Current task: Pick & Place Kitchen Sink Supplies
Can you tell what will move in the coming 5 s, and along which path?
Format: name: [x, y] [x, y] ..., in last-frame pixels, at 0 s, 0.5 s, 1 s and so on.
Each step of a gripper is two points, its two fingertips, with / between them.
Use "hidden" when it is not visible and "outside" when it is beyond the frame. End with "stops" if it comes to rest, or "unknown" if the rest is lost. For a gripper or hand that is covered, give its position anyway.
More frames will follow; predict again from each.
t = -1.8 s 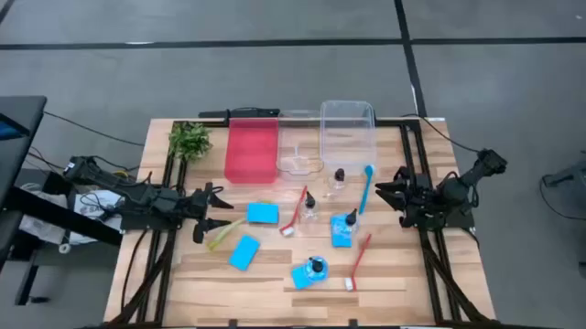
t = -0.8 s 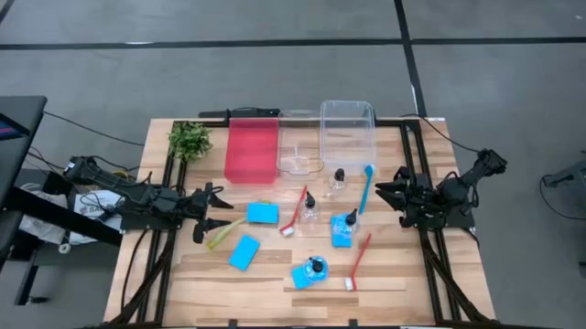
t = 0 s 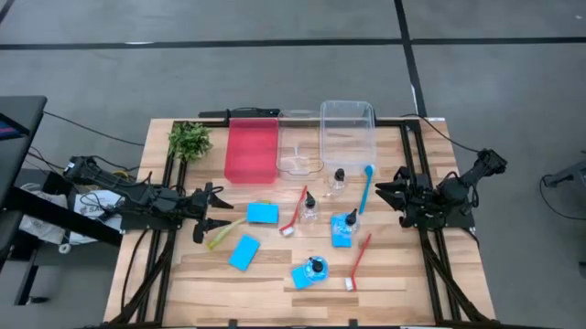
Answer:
left gripper: [233, 207]/[231, 222] [233, 206]/[230, 220] [233, 204]/[229, 219] [232, 201]/[229, 216] [230, 187]/[229, 203] [234, 181]/[235, 196] [242, 191]/[243, 205] [253, 200]/[252, 215] [255, 196]/[256, 212] [255, 191]/[257, 206] [256, 189]/[258, 203]
right gripper: [375, 185]/[375, 191] [375, 185]/[375, 191] [375, 185]/[375, 191] [375, 185]/[375, 191] [375, 185]/[375, 191] [379, 179]/[379, 185] [386, 169]/[386, 175] [385, 164]/[384, 171] [381, 178]/[381, 186] [375, 186]/[376, 199] [369, 195]/[372, 211]

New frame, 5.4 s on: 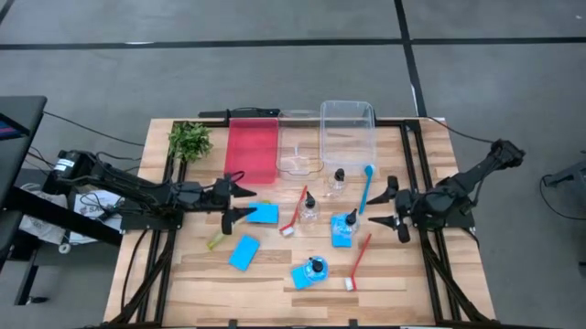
left gripper: [256, 194]/[257, 209] [256, 204]/[255, 220] stops
right gripper: [366, 203]/[368, 219] [363, 207]/[364, 223] [353, 209]/[354, 226] [351, 209]/[352, 226] [349, 209]/[350, 226] [347, 208]/[348, 225] [344, 205]/[345, 224] stops

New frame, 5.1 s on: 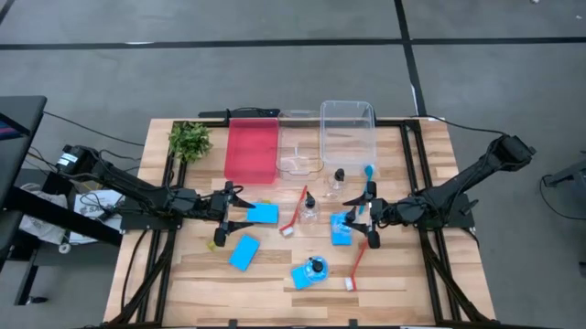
clear soap dispenser with black pump: [348, 221] [348, 221] [348, 221] [348, 219] [348, 218] [346, 219] [345, 218] [345, 214] [346, 208] [349, 200] [352, 174]
right gripper: [342, 204]/[342, 223] [342, 204]/[342, 223] [342, 205]/[343, 222] [342, 207]/[343, 220] [342, 208]/[343, 219] [341, 208]/[342, 219] [338, 207]/[339, 218] [338, 202]/[339, 214] [339, 196]/[340, 209] [343, 187]/[343, 201] [348, 160]/[346, 173]

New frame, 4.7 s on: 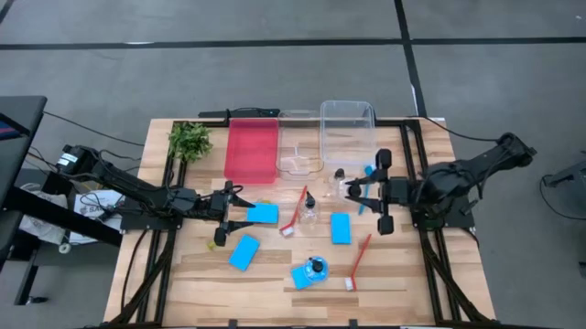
clear soap dispenser with black pump: [351, 196] [353, 160] [363, 126] [351, 113] [343, 113] [338, 114] stops
right gripper: [345, 183]/[345, 196] [350, 145]/[346, 158] [361, 100]/[353, 110] [342, 88]/[333, 93] [340, 98]/[330, 106] [337, 102]/[327, 109] [337, 105]/[327, 112] [339, 107]/[328, 114] [340, 108]/[329, 115] [341, 108]/[329, 117] [344, 105]/[327, 120]

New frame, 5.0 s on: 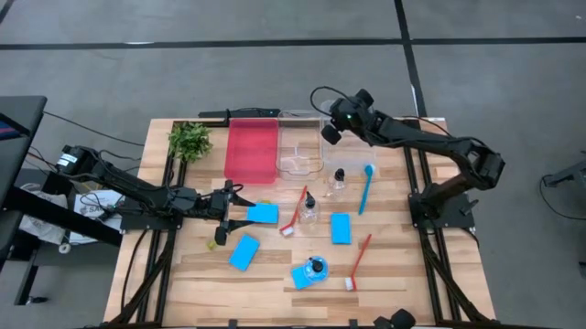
left gripper: [256, 205]/[255, 222] [256, 203]/[254, 220] [255, 201]/[253, 218] [253, 200]/[250, 218] [262, 202]/[260, 220] [264, 199]/[264, 216] stops
right gripper: [344, 105]/[327, 120] [351, 145]/[341, 158] [357, 186]/[355, 196] [351, 205]/[352, 216] [344, 200]/[342, 216] [343, 192]/[338, 207] [344, 184]/[337, 198] [345, 177]/[336, 191] [345, 170]/[336, 185] [345, 165]/[335, 181] [344, 163]/[334, 177]

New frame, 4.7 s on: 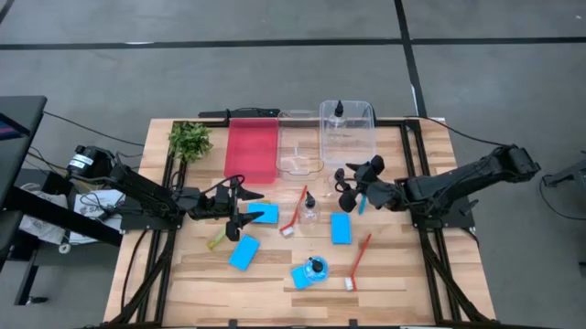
right gripper: [345, 164]/[335, 180] [344, 162]/[332, 175] [341, 161]/[329, 173] [337, 162]/[325, 173] [334, 166]/[325, 173] [332, 169]/[325, 175] [333, 169]/[328, 175] [334, 170]/[331, 174] [339, 172]/[336, 178] [348, 176]/[342, 188] [348, 181]/[339, 195]

